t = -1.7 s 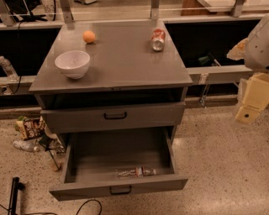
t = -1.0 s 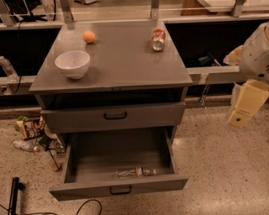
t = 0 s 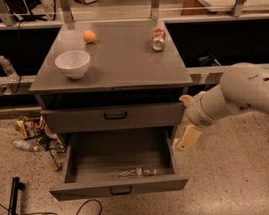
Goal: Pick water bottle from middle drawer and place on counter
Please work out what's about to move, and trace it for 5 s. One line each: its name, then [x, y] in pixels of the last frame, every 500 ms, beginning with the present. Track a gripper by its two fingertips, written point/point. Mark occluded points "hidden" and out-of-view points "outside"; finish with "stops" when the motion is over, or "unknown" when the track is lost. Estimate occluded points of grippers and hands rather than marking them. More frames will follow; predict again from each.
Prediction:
robot gripper with yellow fingers: [179, 99]/[179, 150] [167, 104]/[167, 151] [161, 107]/[161, 152] [155, 125]/[153, 164] [149, 134]/[146, 168] [143, 139]/[141, 169] [138, 142]/[138, 169] [135, 145]/[135, 172] [133, 147]/[134, 174] [132, 151]/[133, 176] [131, 154]/[132, 178]

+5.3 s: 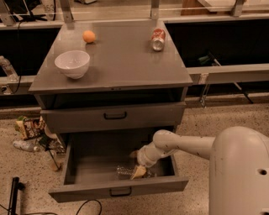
clear plastic water bottle: [136, 172] [138, 172] [140, 170] [142, 164] [146, 159] [152, 153] [158, 142] [163, 125] [167, 116] [170, 94] [166, 69]
robot gripper with yellow fingers: [131, 155]/[132, 178] [133, 159]/[133, 179] [135, 161]/[134, 176] [137, 155]/[137, 170] [140, 150]/[140, 165] [145, 145]/[146, 160] [148, 134]/[150, 149] [154, 117]/[156, 133] [156, 107]/[158, 125] [157, 86]/[162, 105] [154, 58]/[161, 81]

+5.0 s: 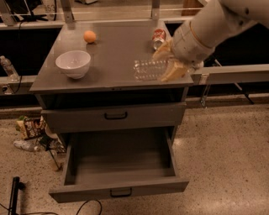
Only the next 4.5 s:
clear plastic water bottle: [166, 69] [155, 62] [143, 54] [134, 52] [133, 59] [131, 63] [129, 62] [127, 58] [128, 60] [129, 61]
robot gripper with yellow fingers: [154, 58]/[161, 81] [143, 52]/[150, 73] [132, 46]/[139, 65] [124, 44]/[131, 62] [123, 52]/[130, 69] [123, 53]/[131, 75] [124, 43]/[139, 78] [131, 36]/[144, 74] [147, 27]/[157, 68] [164, 18]/[169, 62]

